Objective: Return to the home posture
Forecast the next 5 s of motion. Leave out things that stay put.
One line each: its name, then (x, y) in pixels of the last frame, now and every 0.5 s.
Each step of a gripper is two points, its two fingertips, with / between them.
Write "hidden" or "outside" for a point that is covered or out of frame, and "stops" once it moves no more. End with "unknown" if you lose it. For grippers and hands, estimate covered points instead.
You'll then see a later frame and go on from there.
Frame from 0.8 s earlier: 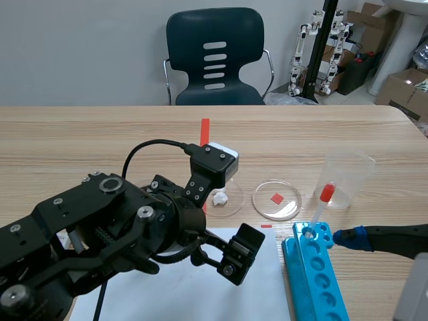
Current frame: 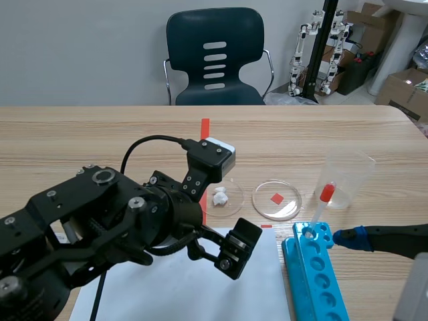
robot's left gripper: (194, 210)/(244, 236) (164, 188)/(209, 209) (85, 180)/(132, 199) (29, 204)/(92, 224) outside/(62, 222) outside/(70, 236) stops

